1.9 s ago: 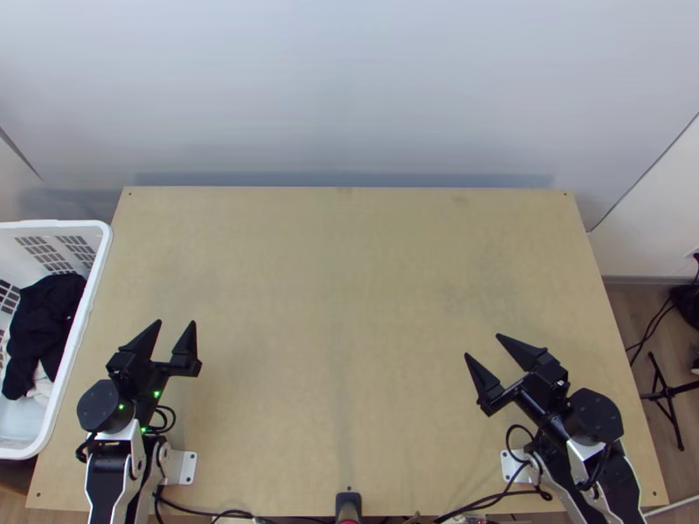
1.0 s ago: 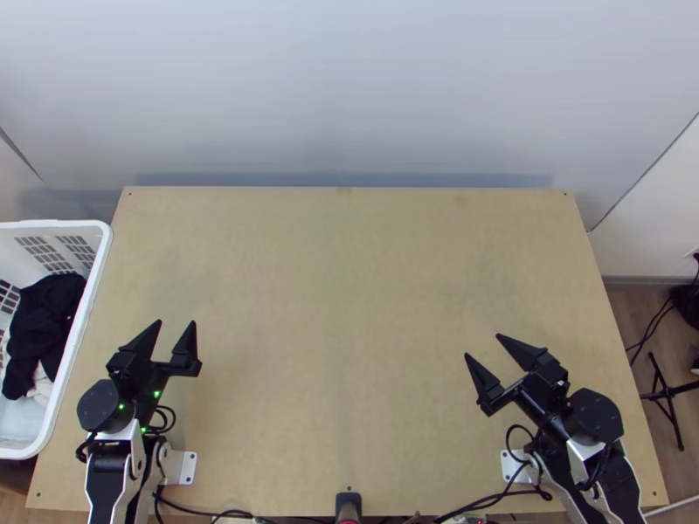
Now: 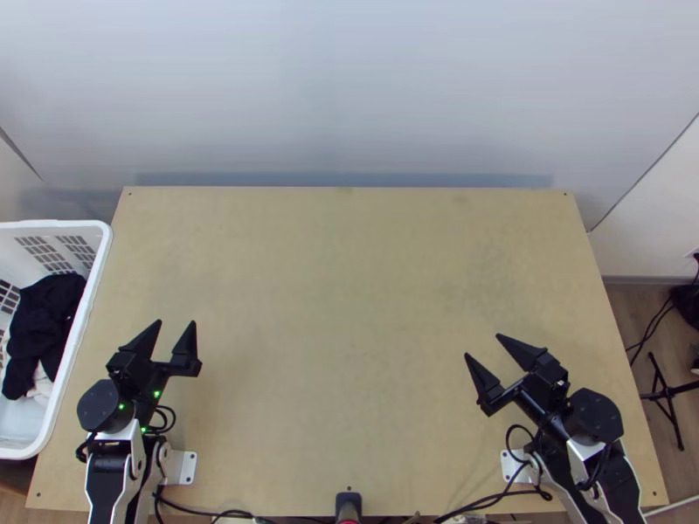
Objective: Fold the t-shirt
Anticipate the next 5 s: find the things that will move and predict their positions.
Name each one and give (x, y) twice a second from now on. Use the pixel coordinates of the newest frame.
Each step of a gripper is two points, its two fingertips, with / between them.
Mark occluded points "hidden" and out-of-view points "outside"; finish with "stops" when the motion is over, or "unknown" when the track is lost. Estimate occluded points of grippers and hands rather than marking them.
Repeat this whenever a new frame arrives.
robot's left gripper: (167, 324)/(201, 326) (167, 324)/(202, 326) (166, 325)/(198, 323) (134, 309)/(172, 307) (99, 281)/(141, 271) (98, 233)/(138, 218) (126, 216)/(166, 207) (57, 218)/(100, 208) outside/(34, 260) outside/(33, 297) (22, 320)/(52, 309)
robot's right gripper: (463, 353)/(498, 333) (463, 353)/(498, 333) (465, 352)/(500, 332) (494, 310)/(535, 302) (508, 249)/(553, 250) (528, 202)/(574, 208) (498, 202)/(542, 201) (455, 216)/(497, 208) (444, 231)/(484, 224) (435, 241)/(475, 232) (431, 250)/(470, 240)

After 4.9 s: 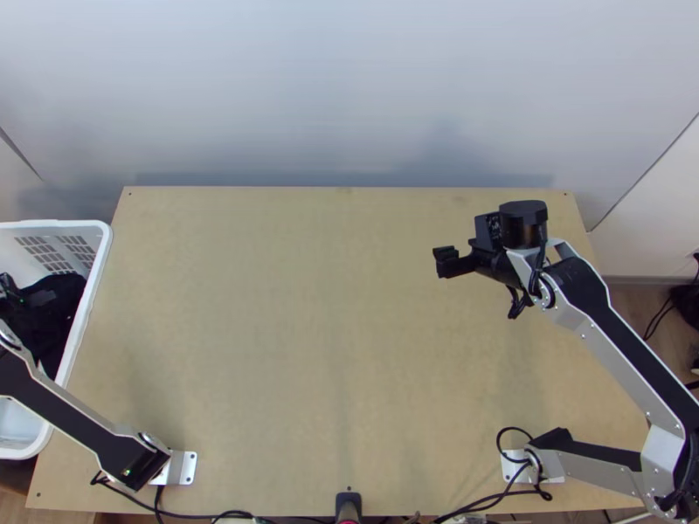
black t-shirt: (42, 327) (42, 318) (43, 309) (46, 269) (72, 218) (133, 186) (207, 212) (281, 239) (330, 260) (288, 262) (288, 271)
robot's left gripper: (16, 319)/(48, 307) (41, 311)/(41, 311) outside (12, 177)/(12, 177) (21, 98)/(21, 98) (55, 20)/(55, 20) (213, 6)/(213, 6) (359, 11)/(359, 11) (271, 85)/(271, 85) (141, 156)/(163, 160) (143, 217)/(188, 222)
robot's right gripper: (431, 249)/(470, 240) (431, 252)/(469, 242) (430, 258)/(468, 248) (437, 261)/(476, 252) (451, 273)/(491, 265) (460, 289)/(499, 283) (469, 301)/(507, 298) (479, 306)/(518, 305) (480, 308)/(519, 307) (468, 309)/(506, 307) (440, 316)/(475, 308)

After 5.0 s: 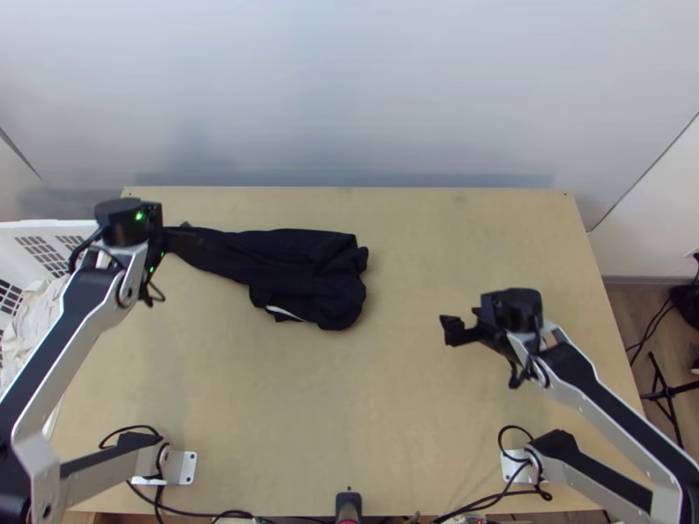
black t-shirt: (288, 271) (288, 271) (288, 271) (288, 271) (289, 270) (294, 267) (313, 248) (351, 230) (369, 228) stops
robot's left gripper: (143, 217)/(188, 222) (153, 261)/(197, 266) (144, 282)/(189, 287) (133, 300)/(178, 303) (129, 307)/(174, 309) (129, 309)/(174, 311) (143, 311)/(186, 313) (191, 316)/(229, 329) (276, 316)/(303, 346) (358, 313)/(379, 348) (372, 294)/(395, 323)
robot's right gripper: (440, 316)/(475, 308) (405, 276)/(438, 269) (377, 274)/(407, 267) (351, 256)/(380, 247) (343, 271)/(367, 258) (361, 249)/(361, 249) (362, 169)/(363, 169) (393, 86)/(393, 85) (399, 96)/(399, 96) (402, 101)/(403, 101) (404, 107)/(404, 107)

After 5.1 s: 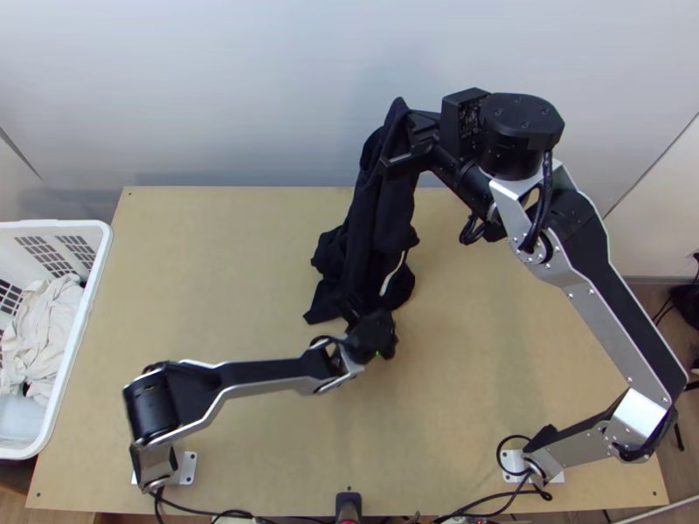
black t-shirt: (370, 234) (358, 223) (368, 207) (369, 243) (370, 272) (371, 273) (371, 274) (367, 266) (363, 259) (359, 251) (335, 261)
robot's left gripper: (369, 287)/(392, 314) (346, 257)/(349, 259) (297, 222)/(297, 222) (194, 186)/(211, 190) (200, 219)/(240, 228) (268, 304)/(297, 332) (292, 329)/(316, 358) (294, 312)/(321, 336) (298, 304)/(298, 304) (235, 263)/(235, 263) (142, 224)/(142, 224)
robot's right gripper: (404, 108)/(405, 108) (408, 111)/(409, 111) (449, 120)/(450, 120) (467, 128)/(467, 128) (467, 141)/(467, 141) (465, 146)/(466, 146) (465, 147)/(466, 147) (470, 145)/(471, 145) (476, 142)/(477, 142) (483, 149)/(483, 149) (503, 191)/(504, 191)

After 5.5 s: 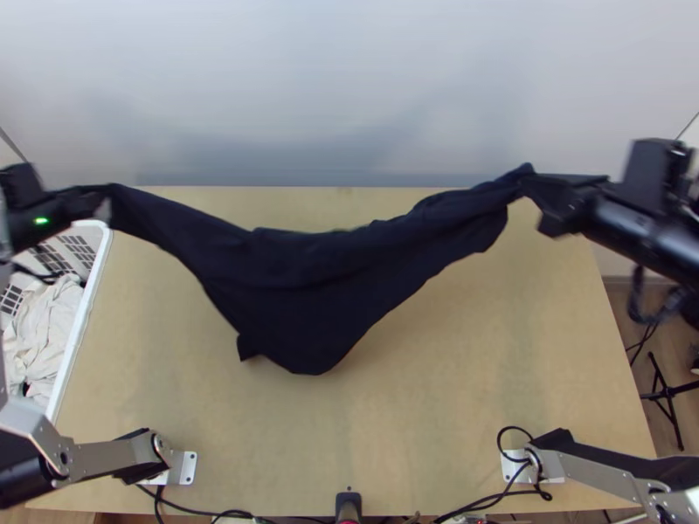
black t-shirt: (310, 272) (334, 287) (348, 297) stops
robot's left gripper: (111, 187)/(111, 187) (176, 231)/(202, 227) (250, 292)/(278, 312) (303, 362)/(321, 397) (349, 373)/(363, 413) (362, 371)/(374, 410) (354, 363)/(366, 401) (355, 376)/(355, 377) (350, 368)/(358, 390) (346, 360)/(360, 396) (358, 371)/(358, 371)
robot's right gripper: (518, 171)/(518, 171) (473, 199)/(474, 199) (470, 216)/(470, 216) (471, 229)/(471, 229) (469, 234)/(469, 234) (472, 229)/(472, 229) (475, 227)/(475, 227) stops

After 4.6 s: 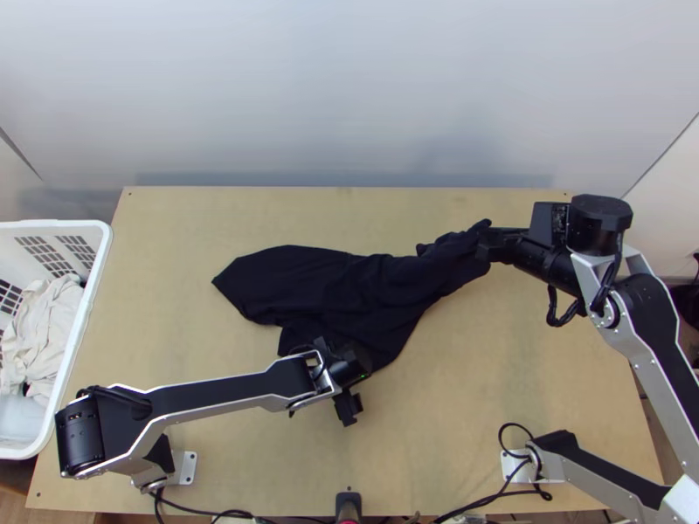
black t-shirt: (348, 298) (349, 296) (366, 285) (379, 220) (332, 186) (336, 258) (339, 306) (344, 306) (348, 306) (352, 302) (354, 277)
robot's left gripper: (345, 361)/(359, 396) (361, 365)/(361, 365) (319, 266)/(319, 266) (172, 129)/(172, 129) (79, 88)/(79, 88) (33, 141)/(33, 141) (34, 177)/(34, 177) (148, 237)/(148, 237) (190, 236)/(190, 236) (208, 189)/(208, 189) (214, 171)/(214, 171)
robot's right gripper: (479, 227)/(480, 227) (480, 225)/(481, 225) (514, 203)/(514, 203) (596, 121)/(596, 121) (634, 61)/(634, 62) (694, 157)/(694, 157) (661, 206)/(661, 206) (560, 255)/(561, 255) (517, 248)/(518, 248) (496, 196)/(496, 196) (490, 170)/(490, 170)

